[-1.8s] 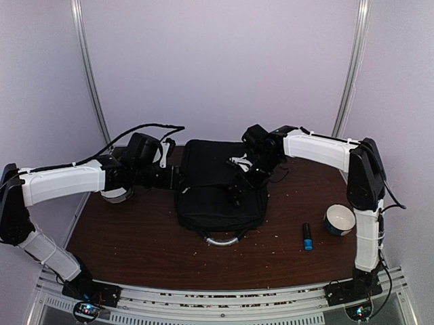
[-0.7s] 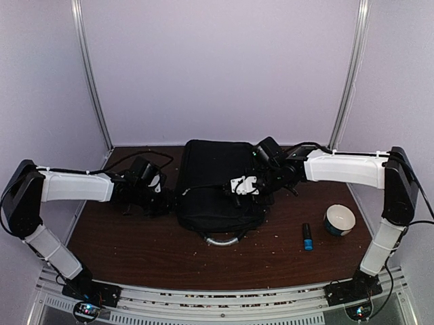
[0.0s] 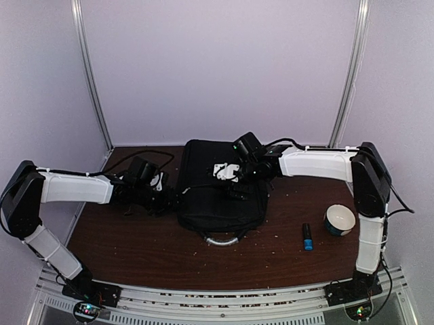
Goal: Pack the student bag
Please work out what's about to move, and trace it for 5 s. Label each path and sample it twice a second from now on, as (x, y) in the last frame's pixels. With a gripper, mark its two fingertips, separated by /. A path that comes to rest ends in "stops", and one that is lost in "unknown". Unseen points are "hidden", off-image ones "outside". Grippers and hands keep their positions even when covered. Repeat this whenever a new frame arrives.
left gripper: (180, 203)/(180, 200) (181, 202)/(181, 198) (181, 202)/(181, 198) (181, 202)/(181, 198) (181, 202)/(181, 199) (180, 201)/(180, 198) (179, 196)/(179, 193) (179, 189)/(179, 185) (178, 185)/(178, 182) stops
right gripper: (229, 196)/(227, 192) (227, 184)/(224, 180) (229, 184)/(227, 180) (229, 186)/(227, 182) (227, 186)/(225, 182) (225, 189)/(223, 184) (240, 196)/(237, 191) (283, 217)/(277, 211) (308, 239)/(298, 233) (309, 243)/(297, 238) (297, 242)/(287, 236)

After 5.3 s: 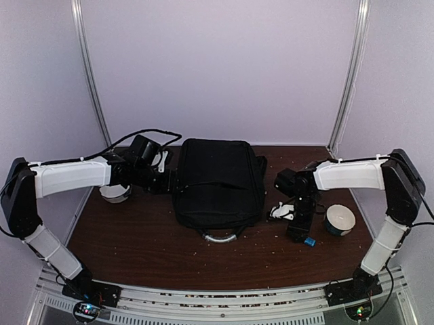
black marker with blue cap: (302, 238) (303, 239) (303, 239) (301, 230) (280, 200) (249, 201) (232, 195) (227, 189) (227, 189) hidden hidden
left gripper: (179, 184)/(179, 181) (180, 184)/(180, 181) (180, 184)/(180, 181) (180, 184)/(180, 181) (179, 188)/(179, 185) (178, 190)/(178, 187) (178, 191)/(178, 188) (179, 189)/(179, 185) (197, 185)/(199, 178) (226, 202)/(234, 196) (225, 205)/(234, 198)
right gripper: (297, 242)/(288, 234) (300, 242)/(288, 233) (297, 239)/(291, 234) (294, 230)/(289, 225) (273, 198)/(268, 192) (241, 198)/(236, 193) (224, 192)/(220, 187) (220, 188)/(215, 180) (246, 169)/(243, 159) (267, 184)/(264, 179) (269, 187)/(266, 184)

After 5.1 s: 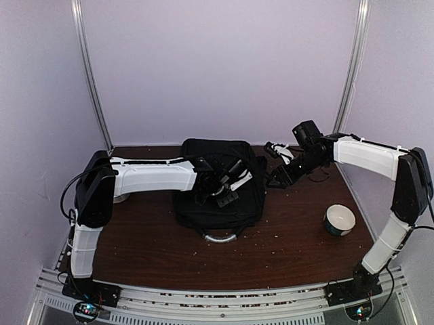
black backpack: (219, 186) (210, 178) (208, 176) (208, 176) (209, 177) (217, 185) (220, 188) (222, 191) (225, 193) (227, 196) (227, 196)
black marker with blue cap: hidden hidden hidden (205, 173) (206, 175) (216, 182) hidden hidden hidden hidden hidden
left gripper: (224, 205)/(233, 198) (211, 193)/(220, 186) (204, 190)/(212, 183) (184, 182)/(190, 174) (192, 187)/(200, 179) (213, 193)/(222, 187) (218, 194)/(226, 187) (221, 194)/(230, 187) (197, 190)/(202, 184) (171, 185)/(172, 180) (175, 196)/(176, 189)
right gripper: (269, 188)/(266, 184) (269, 189)/(265, 185) (252, 208)/(248, 204) (230, 215)/(227, 209) (230, 224)/(228, 217) (250, 231)/(248, 225) (257, 234)/(255, 228) (264, 237)/(262, 231) (255, 212)/(253, 207) (246, 186)/(243, 181) (212, 202)/(209, 197)

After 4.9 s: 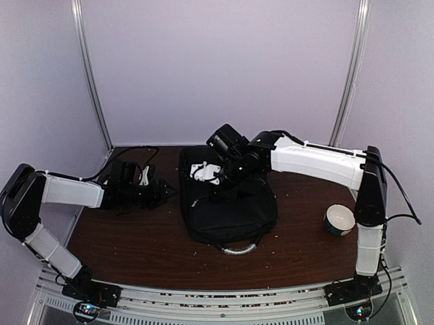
left gripper: (174, 196)/(176, 189) (180, 195)/(180, 187) (184, 194)/(184, 187) (184, 194)/(184, 189) (185, 193)/(185, 189) (186, 193)/(186, 190) (186, 193)/(186, 190) (186, 193)/(186, 190) (186, 193)/(186, 190) (189, 192)/(189, 188) (189, 190)/(189, 187)
right gripper: (213, 201)/(210, 196) (205, 208)/(201, 203) (200, 214)/(196, 208) (195, 215)/(192, 210) (197, 209)/(194, 205) (202, 206)/(199, 202) (200, 212)/(196, 208) (195, 212)/(192, 208) (195, 208)/(192, 205) (203, 198)/(201, 196) (214, 196)/(212, 193)

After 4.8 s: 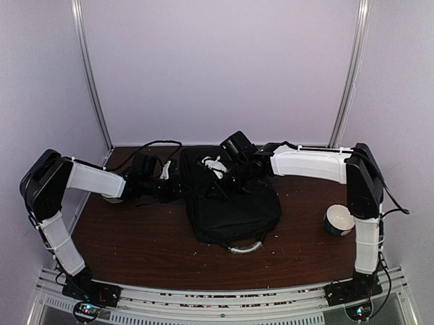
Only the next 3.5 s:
left gripper: (189, 191)/(189, 188) (187, 189)/(187, 186) (186, 188)/(186, 184) (187, 187)/(187, 183) (187, 187)/(187, 183) (175, 174)/(175, 171) (160, 160)/(160, 156) (145, 147)/(145, 144)
right gripper: (207, 198)/(205, 195) (227, 192)/(225, 190) (248, 188)/(246, 185) (264, 186)/(262, 183) (269, 186)/(266, 182) (284, 167)/(282, 163) (301, 147)/(299, 144) (316, 136)/(314, 132)

